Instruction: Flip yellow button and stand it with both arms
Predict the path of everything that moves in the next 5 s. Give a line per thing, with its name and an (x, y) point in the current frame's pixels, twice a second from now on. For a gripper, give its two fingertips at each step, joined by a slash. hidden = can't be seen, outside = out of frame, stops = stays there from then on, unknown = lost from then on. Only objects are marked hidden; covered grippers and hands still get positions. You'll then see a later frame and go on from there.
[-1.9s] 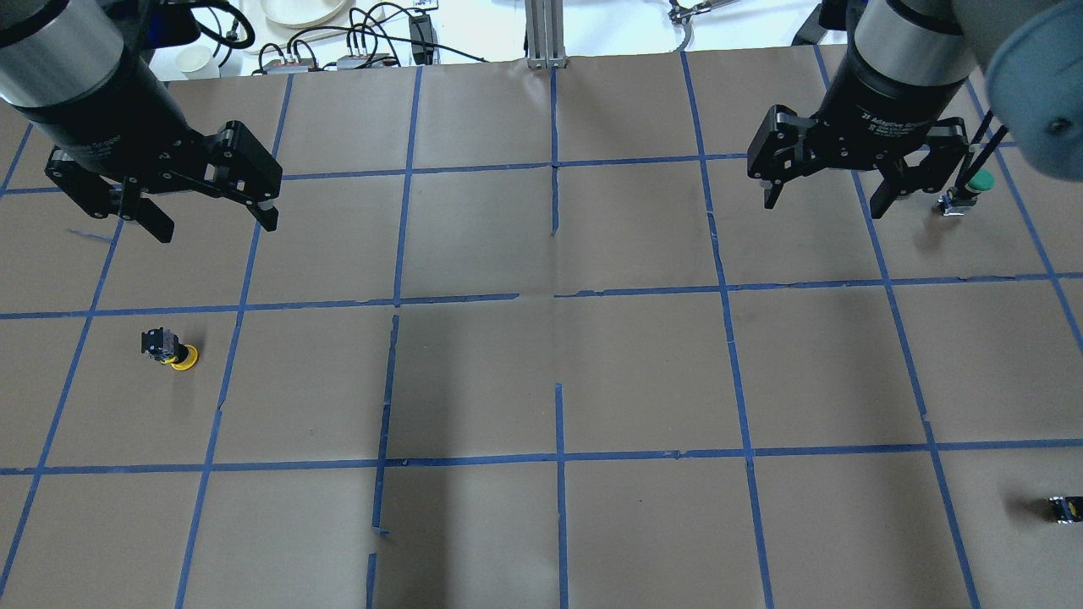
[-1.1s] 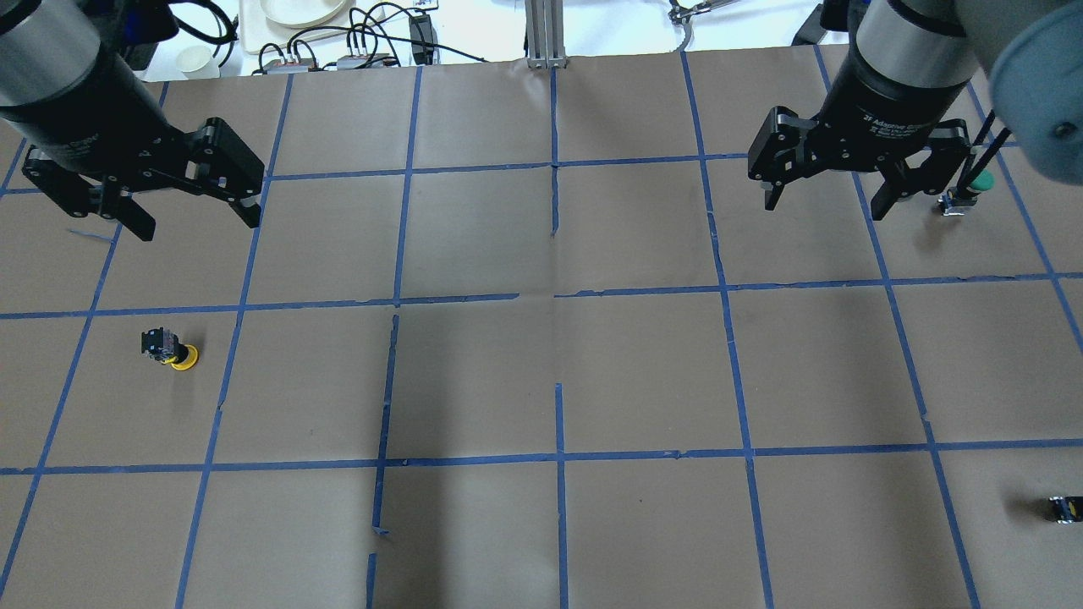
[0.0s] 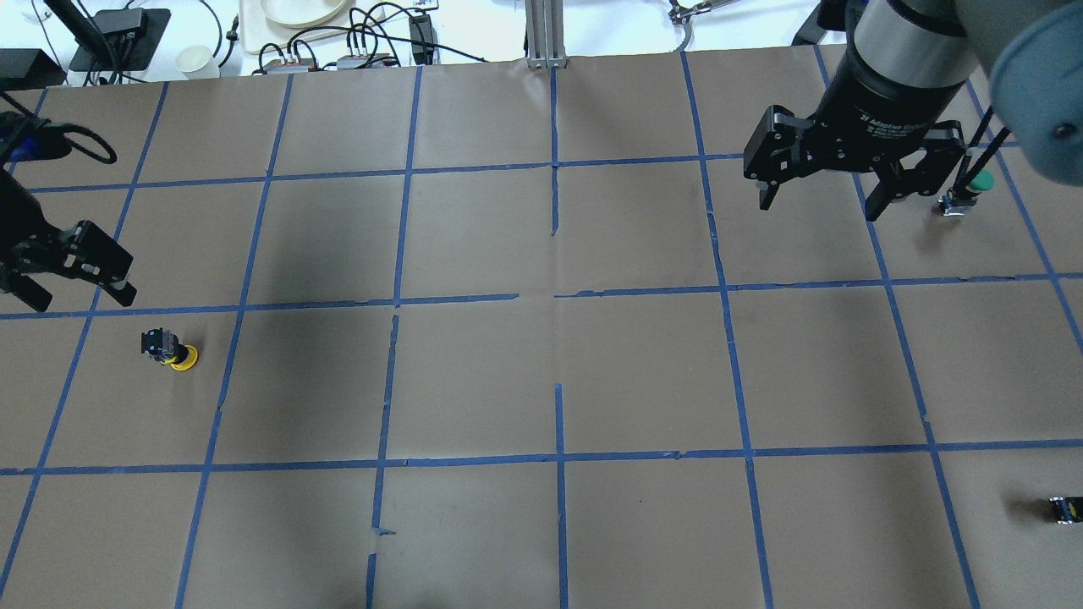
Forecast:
yellow push button: (169, 350) (169, 350) (169, 350) (169, 350) (187, 338) (218, 318) (253, 298) (405, 255) (513, 214) (584, 178) (652, 152)
robot's left gripper: (48, 321)/(123, 313) (78, 353)/(143, 341) (113, 358)/(174, 338) (122, 355)/(178, 335) (142, 351)/(168, 342) (162, 331)/(182, 323) (251, 291)/(268, 279) (394, 256)/(407, 237) (505, 221)/(513, 195) (571, 191)/(573, 161) (634, 159)/(633, 130)
robot's right gripper: (767, 204)/(864, 215) (767, 204)/(864, 214) (770, 212)/(867, 221) (769, 225)/(866, 234) (777, 224)/(874, 235) (778, 213)/(875, 230) (747, 206)/(833, 246) (691, 193)/(755, 256) (671, 155)/(713, 229) (666, 130)/(696, 207) (654, 117)/(676, 193)

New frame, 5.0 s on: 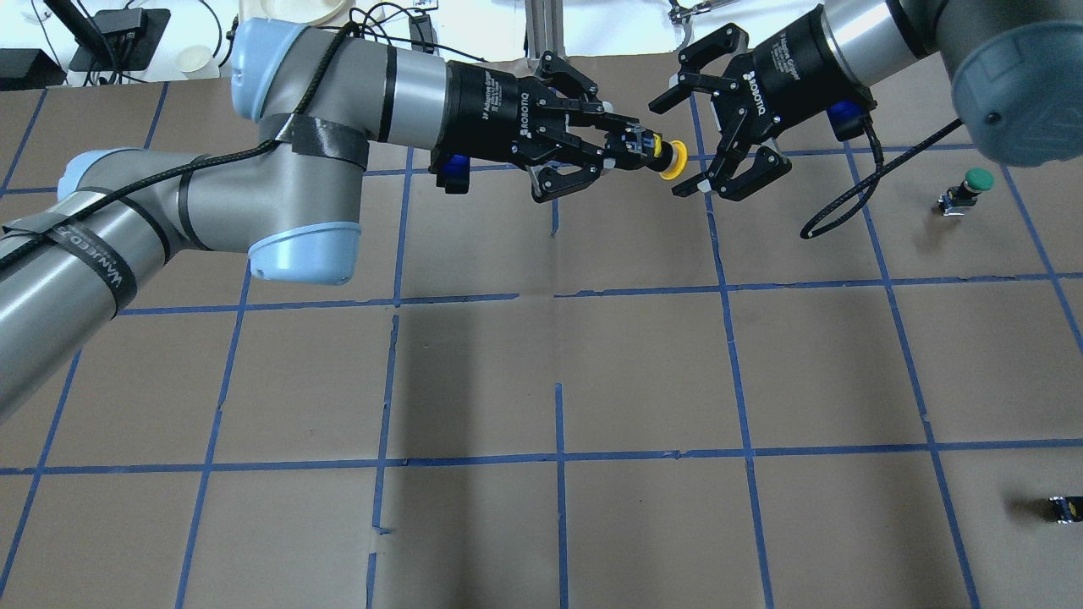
yellow push button: (652, 152) (670, 149) (684, 147) (686, 147) (687, 145) (688, 148) (685, 151) (689, 152) (731, 154) (783, 167) (863, 193)
robot's left gripper: (634, 159)/(633, 130) (665, 159)/(663, 129) (669, 158)/(667, 128) (669, 154)/(667, 124) (669, 153)/(667, 123) (669, 152)/(667, 122) (667, 162)/(663, 108) (659, 173)/(654, 86) (642, 146)/(638, 52) (605, 137)/(610, 44) (533, 175)/(569, 100)
robot's right gripper: (654, 117)/(676, 193) (658, 114)/(677, 190) (666, 116)/(684, 190) (666, 129)/(685, 200) (679, 147)/(699, 214) (684, 150)/(700, 206) (683, 159)/(694, 196) (686, 161)/(696, 194) (734, 155)/(747, 188) (804, 162)/(828, 188) (849, 170)/(872, 178)

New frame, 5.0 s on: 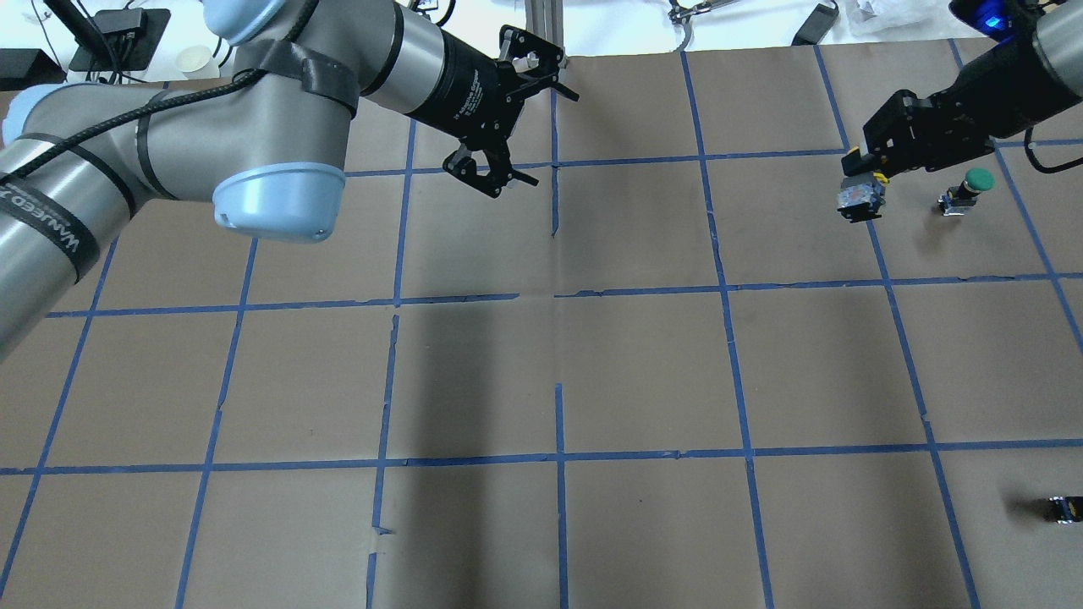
yellow push button: (863, 193) (944, 224) (975, 233) (1031, 239) (1046, 254) (1033, 275) (1019, 292) (1005, 297) (1005, 304) (1005, 310) (1010, 321)
robot's left gripper: (533, 175)/(569, 100) (428, 195)/(495, 145) (338, 196)/(421, 172) (271, 206)/(364, 192) (229, 197)/(322, 196) (230, 179)/(321, 179) (231, 177)/(322, 177) (231, 178)/(322, 177) (234, 185)/(325, 179) stops
robot's right gripper: (849, 170)/(872, 178) (932, 214)/(947, 202) (989, 221)/(1000, 198) (1024, 237)/(1035, 211) (1035, 260)/(1045, 235) (1032, 286)/(1041, 260) (1013, 290)/(1023, 266) (1002, 296)/(1013, 272) (1003, 305)/(1014, 282) (1003, 310)/(1012, 287) (1003, 319)/(1019, 280)

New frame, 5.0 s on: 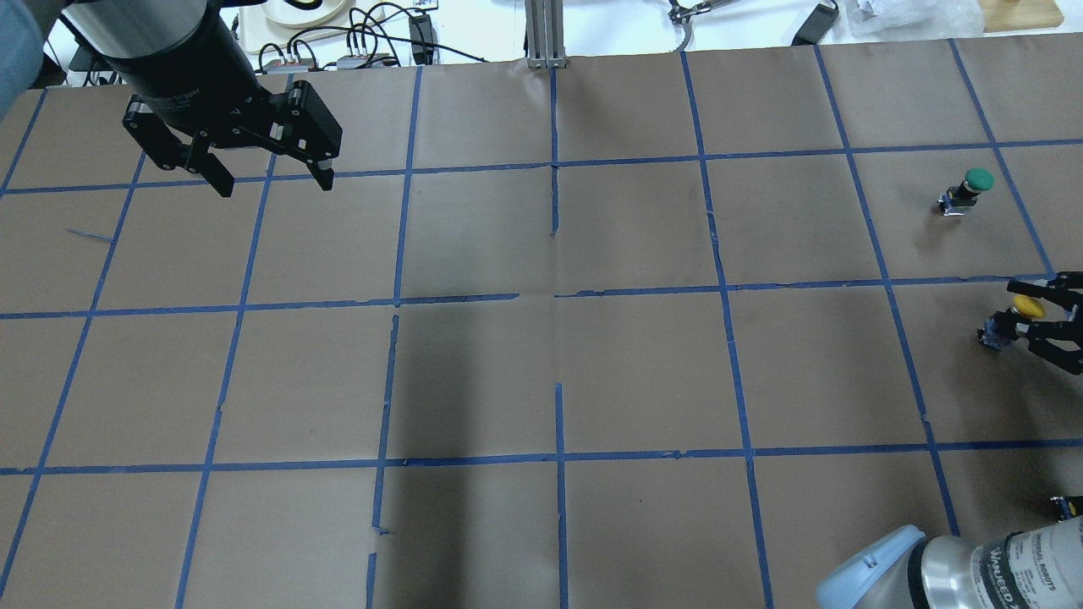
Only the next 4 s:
robot's right gripper: (1003, 319)/(1019, 280) (1014, 322)/(1034, 271) (1055, 261)/(1081, 217) (1001, 169)/(1045, 159) (843, 150)/(909, 157) (722, 192)/(800, 204) (744, 222)/(836, 231) (770, 229)/(864, 238) (777, 226)/(871, 236)

